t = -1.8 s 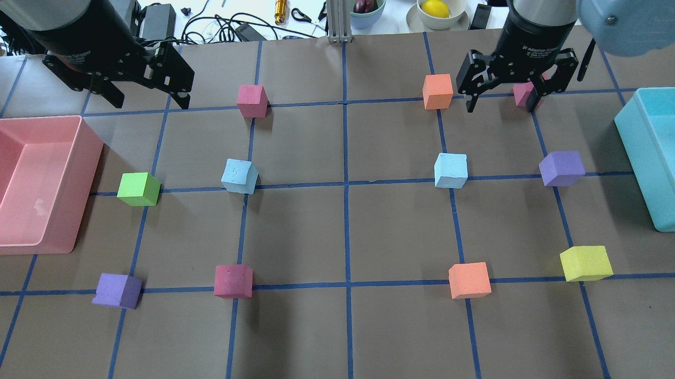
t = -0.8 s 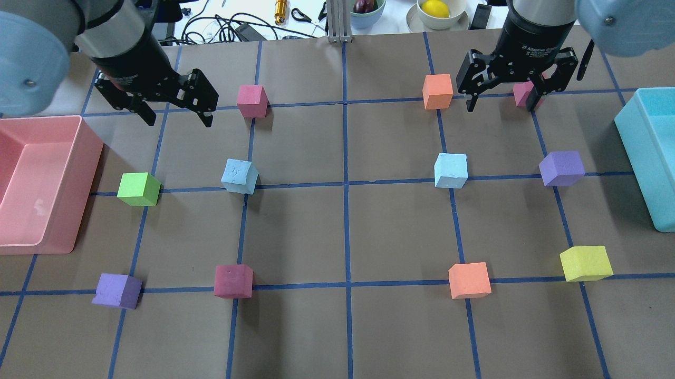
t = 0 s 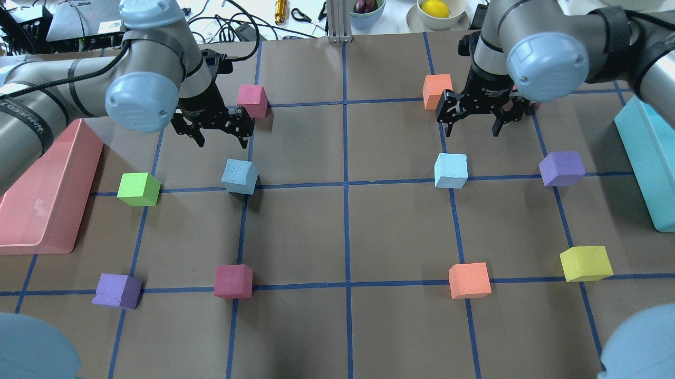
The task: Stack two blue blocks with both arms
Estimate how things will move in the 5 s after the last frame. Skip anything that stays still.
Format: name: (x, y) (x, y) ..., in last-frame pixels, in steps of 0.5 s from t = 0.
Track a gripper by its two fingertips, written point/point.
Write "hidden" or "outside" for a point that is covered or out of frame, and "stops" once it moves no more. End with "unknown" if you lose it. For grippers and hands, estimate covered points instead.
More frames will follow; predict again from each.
light blue block: (239, 176) (239, 176) (239, 176) (239, 176) (241, 177) (244, 175) (244, 161) (242, 138) (239, 120) (239, 111) (245, 106)
light blue block: (450, 171) (450, 171) (450, 171) (448, 170) (439, 157) (404, 126) (368, 108) (351, 110) (348, 109) stops
robot's left gripper: (205, 145)/(244, 146) (217, 166)/(253, 167) (221, 172)/(256, 173) (222, 176)/(257, 177) (225, 178)/(258, 179) (236, 177)/(255, 177) (235, 163)/(254, 163) (233, 139)/(252, 138) (230, 122)/(249, 121) (230, 110)/(250, 109) (234, 109)/(254, 107)
robot's right gripper: (449, 134)/(493, 134) (441, 159)/(480, 159) (437, 165)/(475, 166) (435, 166)/(466, 167) (429, 156)/(451, 158) (390, 121)/(412, 121) (354, 102)/(374, 101) (340, 110)/(359, 107) (338, 109)/(357, 107) (336, 105)/(356, 104) (332, 99)/(365, 99)

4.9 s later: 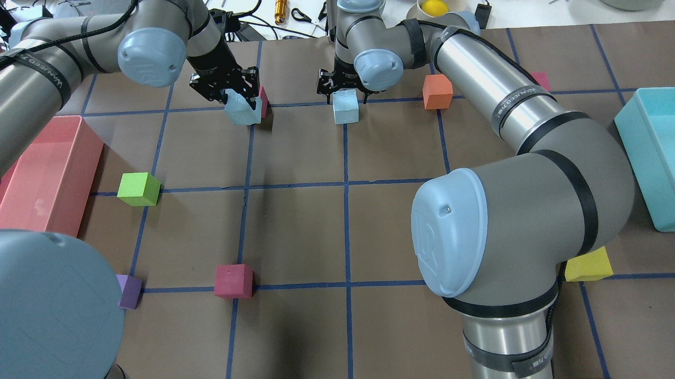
light blue block: (243, 107) (269, 95) (297, 84) (329, 82) (339, 87) stops
robot's left gripper: (234, 110)/(253, 108) (245, 100)/(265, 97) (287, 87)/(307, 82) (321, 85)/(340, 79) (329, 92)/(348, 87) (331, 93)/(349, 88) (334, 96)/(352, 91) (328, 96)/(363, 86) (309, 81)/(346, 73) (251, 91)/(295, 91) (204, 126)/(254, 129)
robot's right gripper: (331, 100)/(364, 100) (364, 77)/(402, 80) (418, 81)/(462, 82) (448, 119)/(498, 118) (452, 127)/(503, 127) (457, 134)/(511, 134) (466, 139)/(520, 138) (467, 145)/(521, 143) (469, 145)/(523, 143) (469, 143)/(523, 142) (468, 138)/(522, 137)

